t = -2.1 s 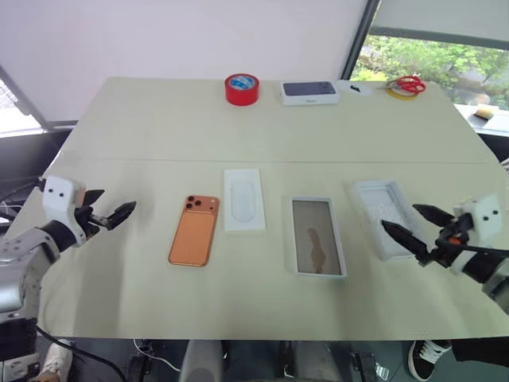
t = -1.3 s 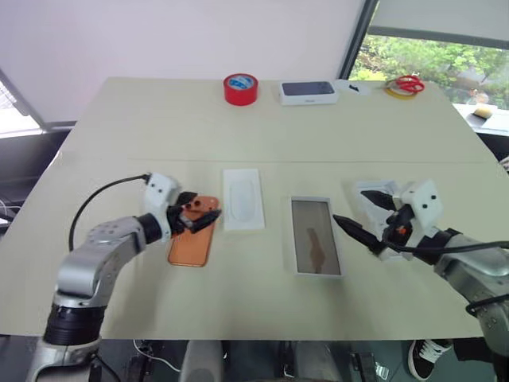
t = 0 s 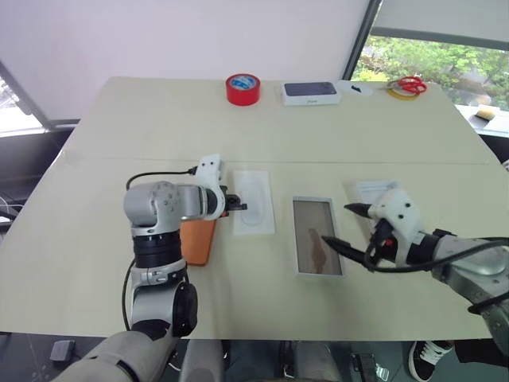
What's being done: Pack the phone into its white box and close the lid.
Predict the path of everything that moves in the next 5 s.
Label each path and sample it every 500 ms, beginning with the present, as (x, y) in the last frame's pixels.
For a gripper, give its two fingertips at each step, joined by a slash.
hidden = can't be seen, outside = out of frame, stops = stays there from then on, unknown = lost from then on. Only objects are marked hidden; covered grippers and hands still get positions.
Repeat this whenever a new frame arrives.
orange phone: (194, 231) (194, 231) (194, 231) (194, 231) (194, 231) (194, 231) (194, 231) (194, 231) (191, 232) (192, 232) (209, 231)
white insert tray: (254, 202) (251, 199) (232, 176) (254, 180) (278, 209) (279, 216) (279, 215) (280, 211) stops
white box base with brown interior: (317, 236) (317, 236) (294, 226) (279, 216) stops
left gripper: (247, 207)/(240, 201) (241, 199)/(239, 198) (220, 174)/(218, 176) (242, 177)/(240, 179) (264, 203)/(262, 207) (266, 201)/(260, 201) (233, 211)/(218, 197) (226, 220)/(213, 204) (202, 228)/(193, 223) (188, 235)/(182, 239) (213, 237)/(205, 241)
right gripper: (321, 236)/(344, 206) (312, 292)/(317, 267) (289, 266)/(293, 259) (285, 255)/(292, 219) (316, 232)/(330, 201) (303, 218)/(314, 196) (277, 195)/(279, 192) (274, 190)/(275, 188) (248, 213)/(250, 210) (227, 232)/(229, 229) (227, 231)/(229, 228)

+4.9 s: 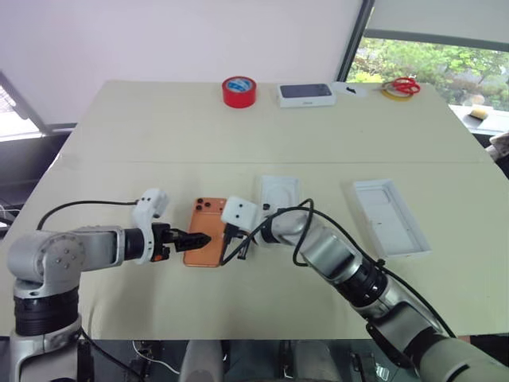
orange phone: (207, 232) (217, 228) (218, 224) (213, 224) (209, 227) (208, 228) (220, 215) (273, 201) (289, 210) (283, 207) (283, 210)
left gripper: (211, 238)/(204, 242) (220, 235)/(213, 239) (224, 223)/(218, 226) (231, 224)/(222, 228) (224, 216)/(218, 220) (212, 221)/(207, 225) (215, 210)/(212, 214) (270, 195)/(266, 198) (288, 205)/(284, 208) (281, 201)/(278, 204) (277, 193)/(263, 204)
right gripper: (226, 232)/(227, 229) (234, 225)/(235, 222) (235, 224)/(237, 220) (229, 227)/(231, 224) (226, 228)/(227, 225) (226, 229)/(227, 226) (235, 203)/(236, 201) (327, 201)/(328, 199) (348, 217)/(349, 215) (344, 216)/(344, 213) (333, 215)/(334, 213)

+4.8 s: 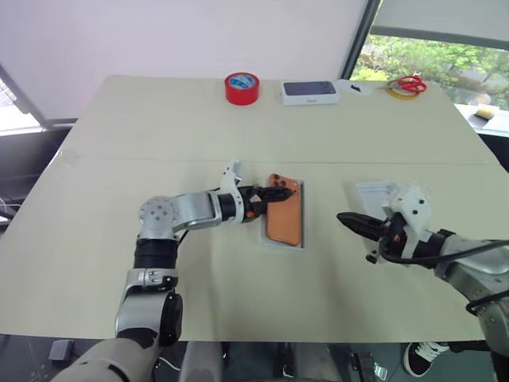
orange phone: (284, 209) (283, 210) (282, 211) (282, 211) (282, 211) (282, 211) (284, 211) (315, 229) (347, 247) stops
white box base with brown interior: (284, 214) (284, 214) (282, 214) (282, 213) (282, 213) (282, 213) (283, 213) (316, 231) (348, 248) stops
left gripper: (293, 192)/(274, 206) (252, 195)/(245, 200) (234, 205)/(233, 207) (225, 217)/(225, 219) (226, 218)/(225, 220) (252, 214)/(251, 216) (262, 213)/(261, 216) (291, 231)/(291, 233) (320, 249)/(319, 251) (293, 229)/(292, 231) (274, 240)/(273, 242)
right gripper: (336, 216)/(337, 214) (327, 213)/(328, 211) (287, 202)/(288, 199) (261, 201)/(262, 199) (262, 205)/(264, 202) (305, 213)/(307, 210) (308, 217)/(310, 215) (339, 237)/(340, 234) (371, 256)/(373, 253) (376, 233)/(386, 225) (368, 226)/(379, 202)

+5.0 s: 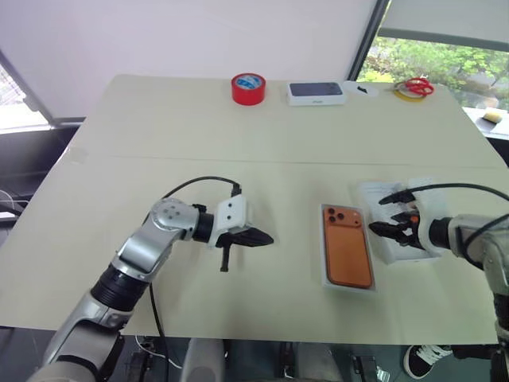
white box lid with orange phone picture: (398, 222) (402, 220) (345, 199) (303, 203) (304, 230) (327, 238) (340, 243) (344, 243) stops
left gripper: (274, 240)/(273, 242) (278, 240)/(278, 242) (272, 214)/(272, 216) (271, 200)/(271, 202) (293, 219)/(292, 221) (315, 228)/(314, 230) (311, 225)/(310, 227) (315, 234)/(314, 236) (319, 243)/(318, 245) (324, 238)/(324, 240) (330, 233)/(330, 234)
right gripper: (368, 226)/(379, 202) (371, 224)/(374, 221) (327, 199)/(327, 196) (293, 196)/(291, 193) (302, 205)/(300, 201) (345, 215)/(345, 211) (381, 227)/(382, 223) (375, 233)/(377, 230) (370, 240)/(371, 236) (366, 253)/(367, 250) (362, 267)/(363, 264)

